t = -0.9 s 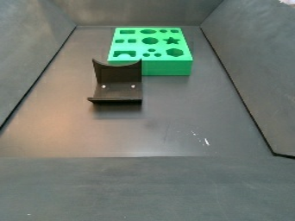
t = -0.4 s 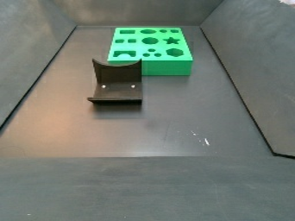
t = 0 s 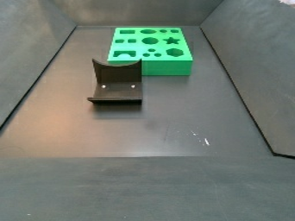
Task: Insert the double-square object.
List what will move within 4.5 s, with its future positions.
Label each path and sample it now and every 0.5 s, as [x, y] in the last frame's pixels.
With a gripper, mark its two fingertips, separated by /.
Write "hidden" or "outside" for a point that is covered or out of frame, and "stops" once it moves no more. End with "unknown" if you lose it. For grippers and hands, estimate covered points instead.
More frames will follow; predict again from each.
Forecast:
red double-square peg: hidden [149, 2] [139, 6] [131, 13] [126, 18] [126, 21] [126, 23] [124, 25] [124, 30] [125, 35]
robot gripper: outside outside outside outside [125, 16]/[122, 12] [123, 18]/[122, 15] [122, 21]/[122, 17] [119, 23]/[120, 19] [119, 30]/[120, 26] [121, 35]/[121, 31]

